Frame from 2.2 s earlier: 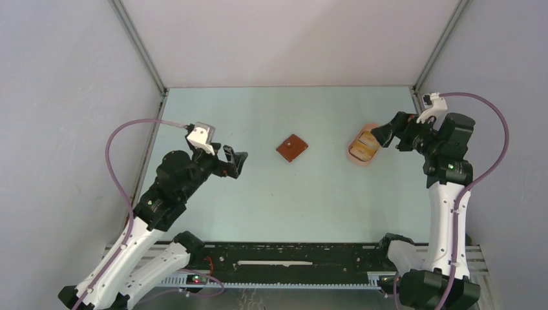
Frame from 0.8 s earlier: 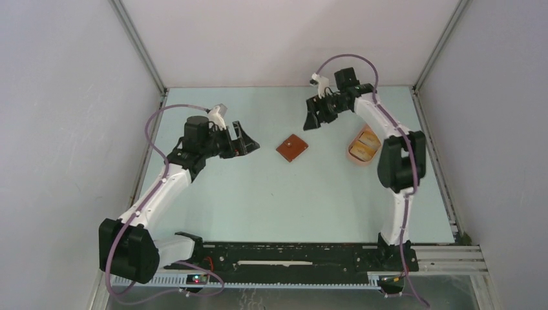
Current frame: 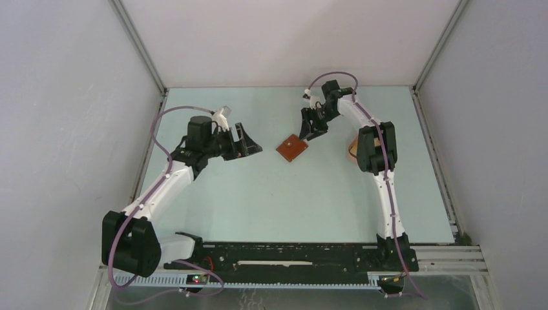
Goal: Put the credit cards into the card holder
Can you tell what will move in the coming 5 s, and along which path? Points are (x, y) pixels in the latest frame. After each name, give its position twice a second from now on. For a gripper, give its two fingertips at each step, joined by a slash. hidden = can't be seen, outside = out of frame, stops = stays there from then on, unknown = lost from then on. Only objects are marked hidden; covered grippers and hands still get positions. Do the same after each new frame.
brown leather card holder: (292, 148) (290, 148) (297, 154) (303, 160) (305, 170) (304, 176) stops
robot's left gripper: (247, 152)/(261, 149) (249, 153)/(261, 150) (250, 154)/(262, 151) (265, 152)/(277, 155) (265, 181)/(278, 192) (266, 178)/(280, 186) (279, 179)/(289, 179) (291, 179)/(299, 175) (294, 181)/(299, 177) (298, 178)/(299, 177) (300, 175)/(300, 175)
robot's right gripper: (300, 140)/(307, 140) (300, 144)/(303, 145) (300, 144)/(300, 144) (314, 153)/(314, 153) (318, 166)/(318, 166) (316, 169)/(316, 169) (314, 172)/(314, 172) (311, 174)/(311, 174) stops

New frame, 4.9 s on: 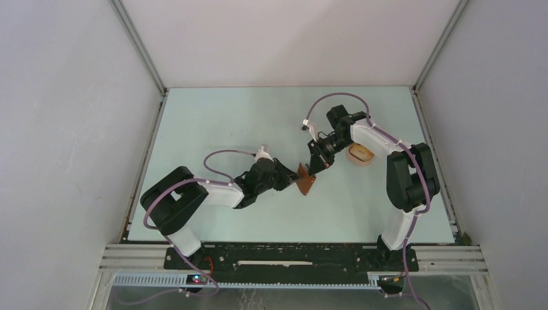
brown leather card holder: (305, 179) (305, 179) (302, 183) (311, 190) (311, 190) (311, 190) (311, 190) (311, 190) (307, 188) (296, 176) (298, 179)
robot's left gripper: (299, 175)/(299, 175) (297, 176)/(297, 176) (282, 182)/(282, 182) (281, 180)/(281, 180) (289, 178)/(299, 184) (292, 178)/(304, 185) (295, 179)/(306, 186) (300, 179)/(302, 180) (296, 177)/(296, 177) (289, 173)/(289, 173) (290, 174)/(290, 174)
robot's right gripper: (308, 175)/(308, 175) (309, 174)/(309, 174) (311, 176)/(311, 176) (316, 172)/(320, 166) (314, 174)/(318, 170) (320, 169)/(324, 165) (320, 169)/(324, 166) (319, 170)/(324, 167) (316, 172)/(320, 169) (308, 175)/(311, 173) (309, 173)/(316, 169)

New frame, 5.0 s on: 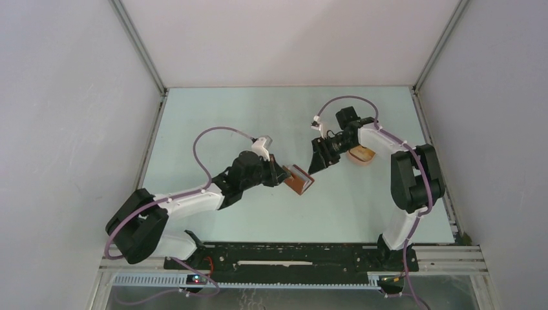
brown leather card holder: (298, 179) (294, 181) (291, 183) (291, 184) (289, 189) stops
robot's left gripper: (290, 174)/(290, 174) (281, 185)/(281, 185) (271, 199)/(271, 199) (270, 201)/(270, 201) (264, 198)/(270, 197) (272, 192)/(274, 192) (276, 193)/(276, 193) (278, 191)/(278, 191) stops
robot's right gripper: (309, 173)/(315, 170) (308, 173)/(313, 170) (309, 175)/(310, 175) (299, 184)/(299, 184) (288, 198)/(288, 198) (287, 198)/(287, 197) (290, 195)/(291, 194) (302, 176)/(305, 174) (302, 182)/(306, 180) (299, 183)/(302, 182) (288, 189)/(291, 189)

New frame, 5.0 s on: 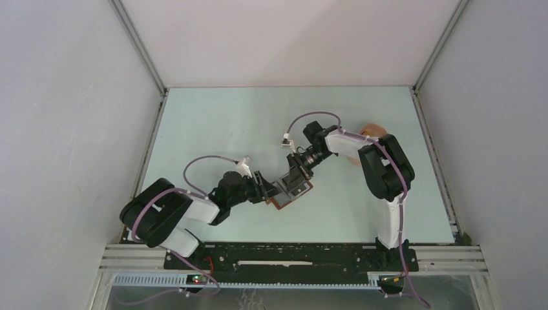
robot's left gripper: (274, 191)/(280, 189) (263, 186)/(269, 185) (267, 186)/(272, 185) (274, 191)/(278, 189) (277, 191)/(281, 191) (277, 191)/(281, 190) (271, 182)/(277, 181) (264, 180)/(269, 179) (271, 191)/(276, 190) (275, 191)/(279, 190) (275, 190)/(281, 189)
robot's right gripper: (287, 191)/(289, 190) (283, 198)/(285, 197) (298, 178)/(302, 175) (301, 183)/(304, 181) (301, 185)/(305, 184) (297, 188)/(300, 187) (284, 195)/(286, 195) (290, 189)/(292, 188) (299, 185)/(303, 183) (299, 187)/(303, 186) (295, 186)/(298, 186)

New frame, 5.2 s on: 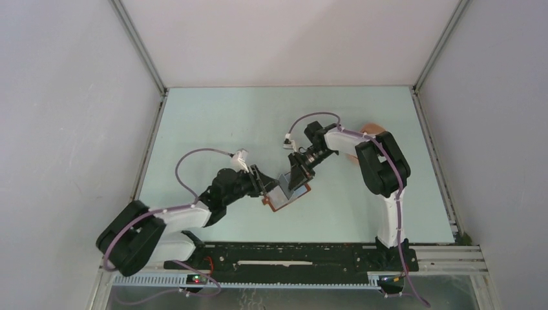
peach oval tray with cards: (366, 144) (366, 144) (366, 144) (366, 144) (366, 144) (366, 144) (366, 144) (366, 144) (366, 144) (360, 151) (349, 161)
robot's left gripper: (273, 182)/(278, 182) (261, 183)/(267, 182) (266, 186)/(270, 186) (262, 187)/(266, 187) (264, 190)/(267, 189) (277, 186)/(279, 185) (292, 180)/(294, 180) (290, 167)/(294, 168) (246, 115)/(268, 125) (244, 132)/(264, 143) (245, 133)/(265, 143)
robot's right gripper: (289, 190)/(291, 190) (283, 197)/(285, 196) (280, 199)/(284, 194) (278, 198)/(285, 188) (282, 191)/(285, 188) (289, 184)/(295, 180) (301, 173)/(307, 168) (341, 140)/(342, 139) (360, 154)/(360, 154) (340, 166)/(340, 166) (337, 165)/(343, 162)

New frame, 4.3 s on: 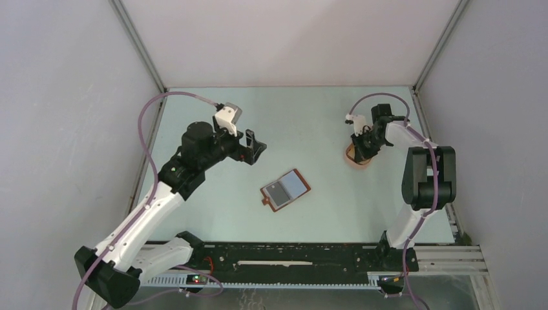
peach oval tray with cards: (364, 147) (353, 158) (342, 169) (342, 169) (342, 169) (341, 170) (339, 171) (336, 173) (334, 174) stops
robot's right gripper: (355, 162)/(355, 162) (332, 170)/(335, 167) (333, 169)/(341, 165) (331, 171)/(339, 169) (331, 172)/(341, 168) (327, 173)/(334, 172) (327, 169)/(332, 170) (324, 171)/(328, 173) (320, 171)/(323, 173) (323, 173)/(330, 171) (320, 176)/(326, 175)

